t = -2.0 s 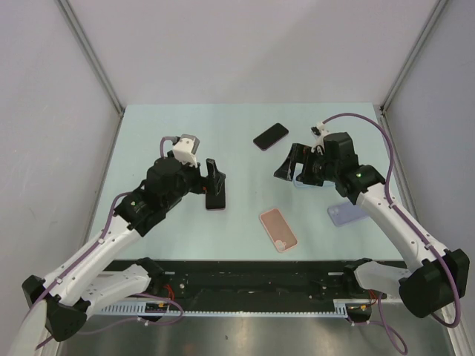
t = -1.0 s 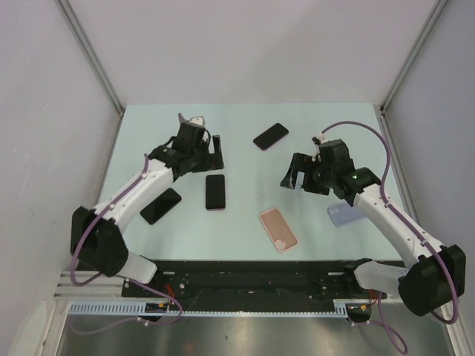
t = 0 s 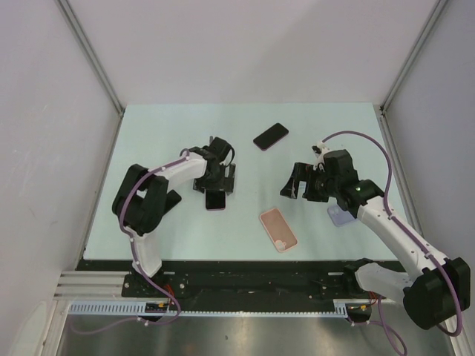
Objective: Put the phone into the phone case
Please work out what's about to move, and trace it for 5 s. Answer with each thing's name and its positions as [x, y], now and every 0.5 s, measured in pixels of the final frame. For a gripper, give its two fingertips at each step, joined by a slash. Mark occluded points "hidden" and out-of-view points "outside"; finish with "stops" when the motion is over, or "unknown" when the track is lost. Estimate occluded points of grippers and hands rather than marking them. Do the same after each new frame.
black phone with pink edge: [215, 192] [215, 192] [216, 194] [219, 198] [223, 200] [227, 202] [231, 202] [235, 200] [237, 199] [238, 199] [242, 201]
pink phone case: [278, 229] [278, 229] [275, 227] [267, 220] [261, 216] [257, 213] stops
robot's left gripper: [205, 192]/[228, 193] [207, 194]/[226, 196] [208, 198]/[226, 199] [213, 202]/[231, 201] [213, 205]/[230, 204] [215, 204]/[233, 203] [223, 207]/[241, 206] [228, 201]/[245, 199] [227, 206]/[244, 204] [230, 201]/[246, 199] [231, 203]/[247, 201]
robot's right gripper: [282, 192]/[302, 195] [283, 198]/[302, 201] [280, 225]/[289, 226] [274, 219]/[274, 219] [268, 209]/[268, 209] [264, 208]/[269, 210] [275, 201]/[280, 204] [270, 201]/[276, 204] [253, 196]/[258, 201] [250, 191]/[254, 198] [248, 195]/[249, 196]

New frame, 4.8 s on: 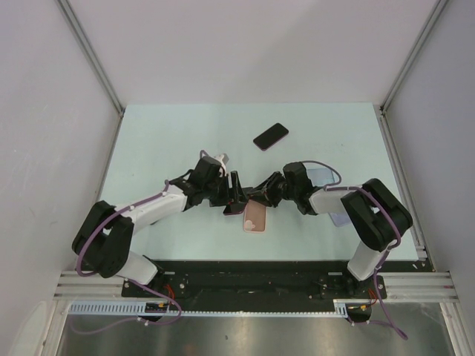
black phone with pink edge: [239, 201] [249, 201] [256, 208] [261, 210] [259, 210] [256, 209] [255, 210] [256, 213] stops
robot's left gripper: [231, 203]/[247, 200] [231, 202]/[249, 199] [236, 197]/[236, 197] [239, 206]/[239, 206] [241, 212]/[241, 212] [244, 212]/[244, 212] [244, 212]/[244, 212] [243, 211]/[243, 211] [241, 210]/[248, 210] [247, 213]/[251, 213] [248, 214]/[250, 213]
robot's right gripper: [248, 193]/[250, 197] [255, 195]/[255, 195] [262, 197]/[262, 197] [267, 199]/[267, 199] [265, 198]/[265, 198] [261, 199]/[261, 199] [259, 200]/[259, 200] [261, 200]/[266, 204] [264, 206]/[275, 211] [258, 211]/[270, 215] [258, 207]/[267, 213]

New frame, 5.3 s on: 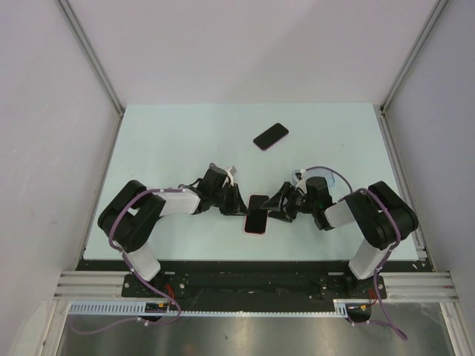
black phone with pink edge: [257, 214] [257, 214] [260, 215] [263, 214] [264, 207] stops
pink phone case: [257, 215] [257, 215] [261, 216] [263, 215] [265, 208] stops
robot's left gripper: [248, 214]/[250, 213] [248, 215]/[250, 214] [251, 218]/[253, 217] [251, 219]/[254, 218] [250, 205]/[258, 203] [256, 202]/[259, 202] [257, 201]/[258, 201] [257, 201]/[258, 201] [259, 200]/[260, 200] [261, 200]/[261, 200] [261, 196]/[261, 196]
robot's right gripper: [261, 206]/[267, 213] [262, 204]/[267, 211] [260, 207]/[264, 214] [265, 212]/[267, 214] [266, 201]/[267, 202] [267, 201]/[267, 201] [267, 204]/[267, 204] [270, 210]/[270, 210] [269, 211]/[269, 211] [267, 221]/[268, 221] [268, 228]/[268, 228]

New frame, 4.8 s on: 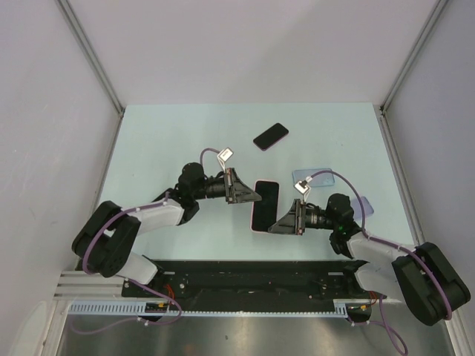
robot's left gripper: [261, 197]/[261, 197] [259, 198]/[259, 198] [259, 197]/[259, 197] [258, 197]/[258, 197] [257, 195]/[257, 195] [255, 195]/[255, 195] [254, 196]/[254, 196] [253, 198]/[253, 198] [254, 203]/[255, 203] [258, 211]/[258, 211] [259, 211]/[259, 211]
robot's right gripper: [268, 229]/[268, 229] [270, 228]/[270, 228] [271, 222]/[271, 222] [269, 222]/[269, 223] [267, 220]/[267, 221] [267, 219]/[267, 221] [268, 220]/[268, 221] [268, 222]/[268, 222] [269, 211]/[271, 212] [271, 204]/[272, 204] [271, 207]/[273, 207]

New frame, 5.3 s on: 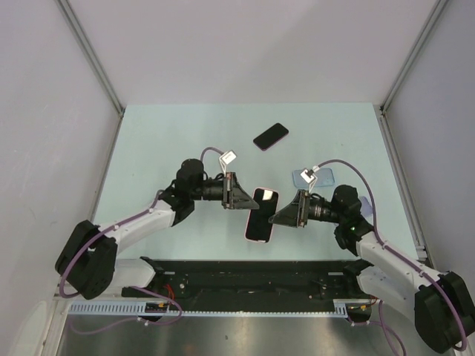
black phone with pink edge: [262, 215] [259, 206] [256, 210] [253, 221] [252, 231] [257, 223] [264, 208] [266, 202] [265, 199] [268, 186] [273, 185]
pink phone case: [262, 215] [259, 206] [256, 210] [253, 221] [252, 231] [257, 223] [264, 208] [266, 202] [265, 199] [268, 186] [273, 186]
robot's left gripper: [258, 205]/[258, 205] [255, 196]/[255, 196] [251, 199]/[251, 199] [251, 209]/[252, 209] [251, 221]/[251, 221] [250, 218]/[252, 220] [244, 211]/[247, 213] [245, 211]/[245, 211] [228, 196]/[243, 195] [195, 189]/[217, 186] [195, 194]/[216, 191]
robot's right gripper: [269, 219]/[270, 218] [266, 228]/[266, 228] [265, 227]/[266, 227] [271, 208]/[275, 203] [256, 210]/[260, 205] [259, 209]/[259, 209] [273, 190]/[273, 190] [278, 187]/[278, 187] [280, 185]/[280, 185] [282, 179]/[282, 179] [289, 181]/[290, 183]

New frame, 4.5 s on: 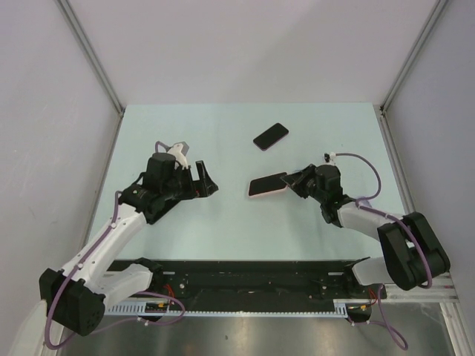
black phone with pink edge: [269, 185] [274, 185] [271, 198] stops
pink phone case: [269, 185] [274, 186] [271, 198] stops
robot's left gripper: [194, 190]/[216, 187] [195, 195]/[216, 192] [200, 198]/[219, 194] [202, 200]/[221, 195] [192, 194]/[214, 189] [147, 193]/[163, 173] [133, 212]/[139, 189] [142, 192]/[142, 192] [166, 185]/[166, 185] [179, 198]/[179, 198] [142, 212]/[153, 189]
robot's right gripper: [283, 178]/[283, 178] [289, 183]/[290, 185] [283, 211]/[286, 214] [273, 218]/[277, 221] [292, 185]/[307, 195] [291, 187]/[309, 195] [291, 189]/[308, 197] stops

